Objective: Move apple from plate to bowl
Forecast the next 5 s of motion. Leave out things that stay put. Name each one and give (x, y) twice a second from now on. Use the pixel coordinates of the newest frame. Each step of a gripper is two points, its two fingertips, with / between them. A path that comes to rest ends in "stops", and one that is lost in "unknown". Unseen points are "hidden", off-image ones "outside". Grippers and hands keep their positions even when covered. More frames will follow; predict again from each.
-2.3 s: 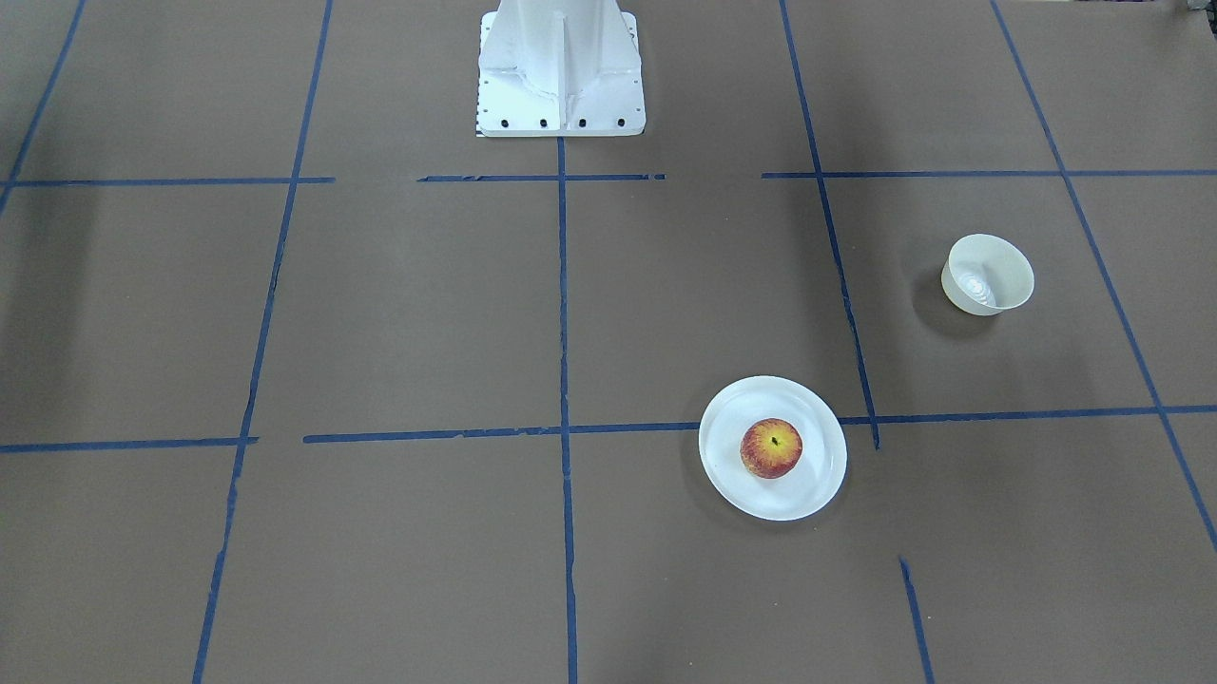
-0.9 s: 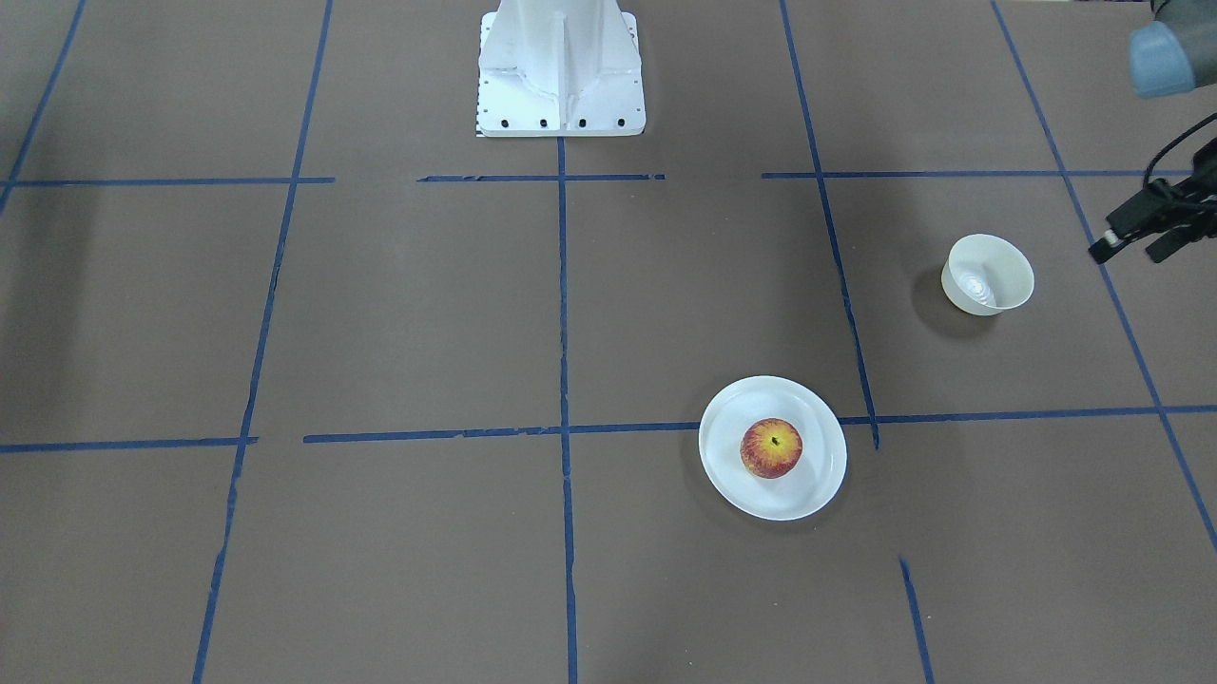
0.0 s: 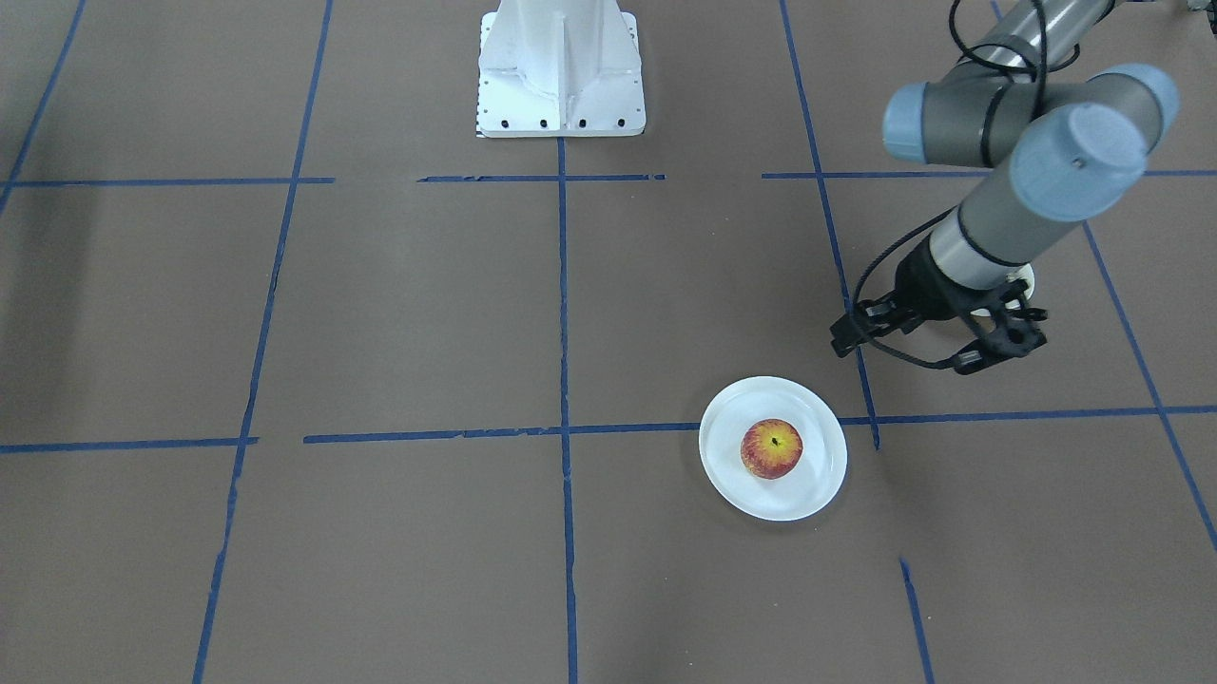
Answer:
red-yellow apple: (770, 448) (770, 448) (770, 448) (770, 448) (770, 448) (771, 448) (778, 448) (840, 390) (931, 299) (963, 282) (990, 272)
robot's left gripper: (859, 344)/(800, 368) (810, 386)/(751, 412) (808, 423)/(748, 449) (801, 442)/(741, 468) (796, 442)/(739, 470) (791, 438)/(735, 464) (783, 440)/(740, 460) (838, 383)/(792, 400) (939, 294)/(893, 304) (1020, 244)/(976, 251) (1026, 251)/(983, 257)

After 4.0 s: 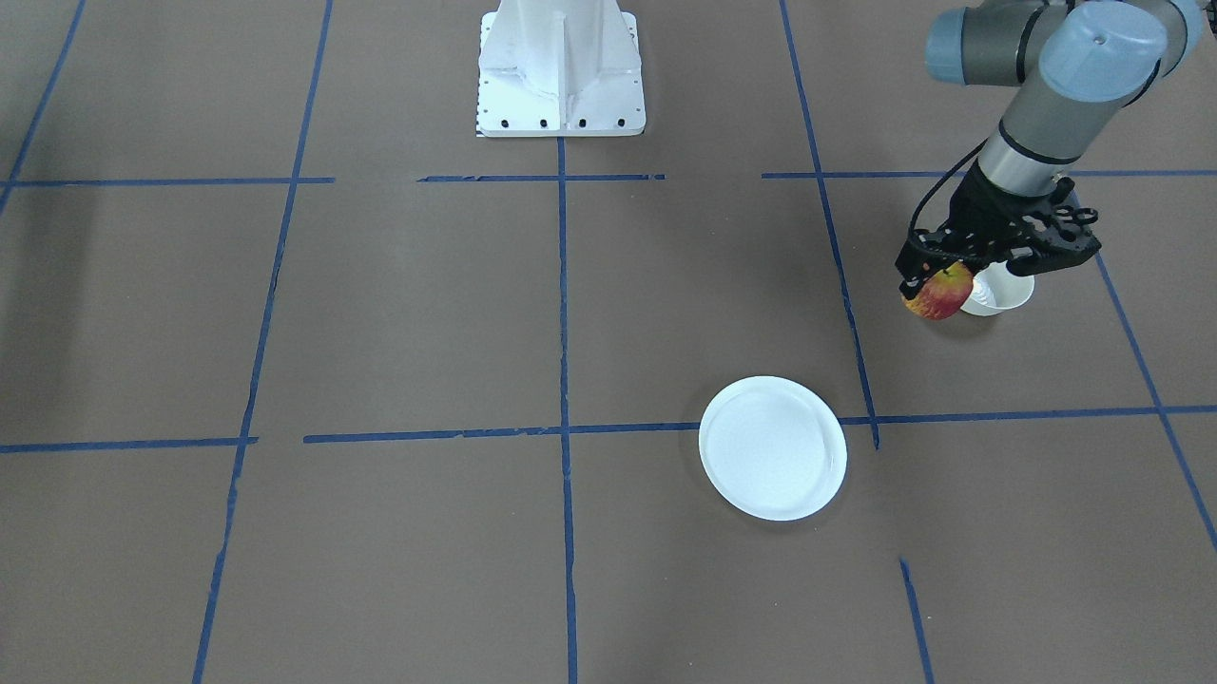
red-yellow apple: (939, 291) (966, 281) (992, 271) (1015, 263) (1013, 270) (1010, 278) (1001, 281) stops
robot's left gripper: (948, 288)/(902, 298) (1024, 242)/(980, 249) (1025, 252)/(981, 259) (1021, 261)/(978, 268) (1014, 271)/(971, 277) (1016, 275)/(973, 283) (1019, 275)/(965, 283) (1069, 236)/(1010, 241) outside/(1208, 200) outside outside

